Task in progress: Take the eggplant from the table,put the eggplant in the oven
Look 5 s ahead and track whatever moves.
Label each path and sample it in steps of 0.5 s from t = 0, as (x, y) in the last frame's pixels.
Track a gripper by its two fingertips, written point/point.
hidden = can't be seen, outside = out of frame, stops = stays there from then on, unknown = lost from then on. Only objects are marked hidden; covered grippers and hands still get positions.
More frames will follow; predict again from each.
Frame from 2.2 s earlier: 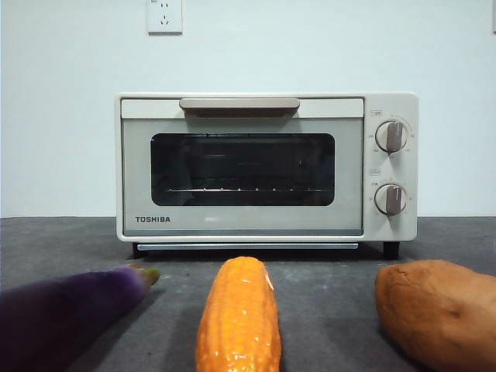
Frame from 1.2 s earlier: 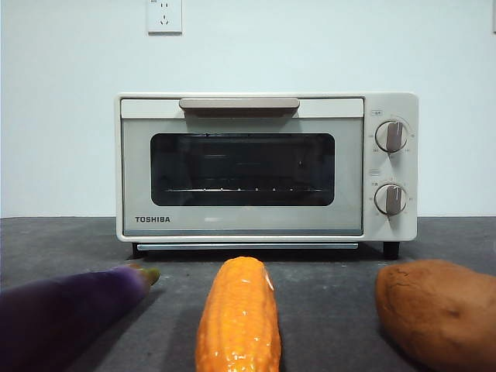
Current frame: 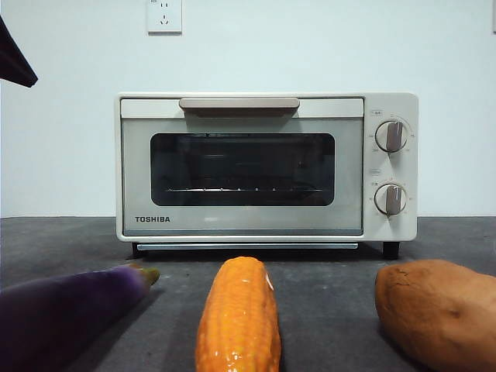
purple eggplant: (62, 321) (62, 321) (62, 321) (58, 322) (76, 319) hidden hidden hidden hidden hidden hidden
oven door with glass window: (243, 166) (243, 166) (243, 166) (243, 166) (243, 166) (243, 166) (243, 166) (243, 166) (242, 166) (241, 202) (239, 249)
left gripper: (37, 79)/(31, 86) (40, 79)/(34, 86) (38, 80)/(32, 87) (35, 82)/(29, 89) (27, 81)/(21, 87) (73, 59)/(67, 65) (158, 25)/(153, 31) (226, 88)/(219, 92) (228, 101)/(220, 104) (222, 111)/(214, 114) (215, 124)/(206, 127)
right gripper: outside (335, 71)/(396, 130) (122, 155)/(217, 197) (14, 261)/(123, 281) (23, 305)/(113, 309) outside outside outside outside outside outside

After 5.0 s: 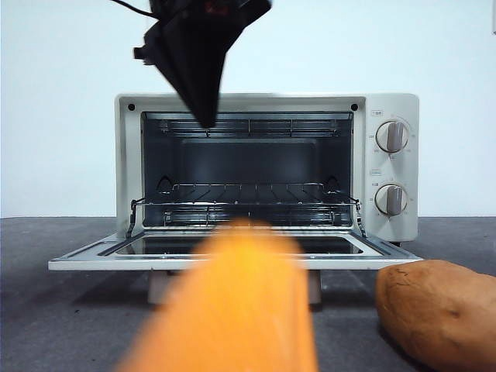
purple eggplant: hidden hidden hidden (276, 106) (263, 167) (260, 176) (260, 177) (260, 177) (260, 177) (260, 176) (259, 170)
oven door with glass window: (239, 251) (239, 250) (239, 250) (239, 250) (239, 250) (239, 250) (239, 250) (239, 250) (239, 249) (239, 245) (242, 212)
orange corn cob: (233, 316) (253, 355) (300, 360) (308, 360) (302, 360) (287, 359) (277, 359) (286, 360) (283, 360) stops
left gripper: (215, 125)/(206, 128) (135, 99)/(127, 103) (25, 155)/(19, 161) (15, 186)/(10, 193) (21, 184)/(15, 191) (22, 185)/(16, 192) (27, 195)/(21, 202) (47, 254)/(39, 262) (67, 283)/(60, 292) (82, 284)/(75, 293) (99, 229)/(93, 237)
right gripper: outside outside outside (228, 119)/(238, 105) (228, 183)/(229, 169) (223, 184)/(225, 171) (218, 177)/(219, 164) outside outside outside outside

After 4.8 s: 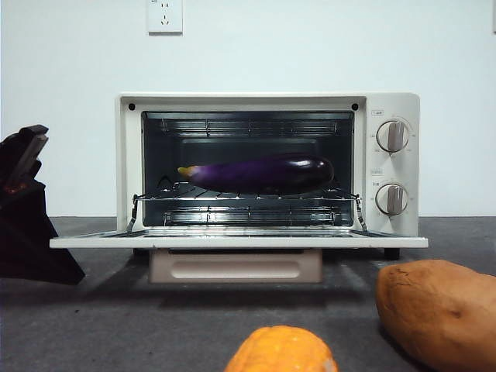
oven door with glass window: (240, 240) (243, 179) (243, 166) stops
left gripper: (84, 275)/(77, 284) (116, 172)/(112, 180) (131, 75)/(129, 81) (69, 34)/(64, 40) (7, 111)/(3, 119) outside outside outside outside outside outside
right gripper: outside outside (446, 59)/(458, 65) (441, 93)/(450, 99) (453, 108)/(457, 115) (455, 113)/(458, 120) (456, 115)/(459, 122) (455, 115)/(458, 122) (456, 111)/(459, 118) (456, 110)/(460, 117) (462, 103)/(466, 111)

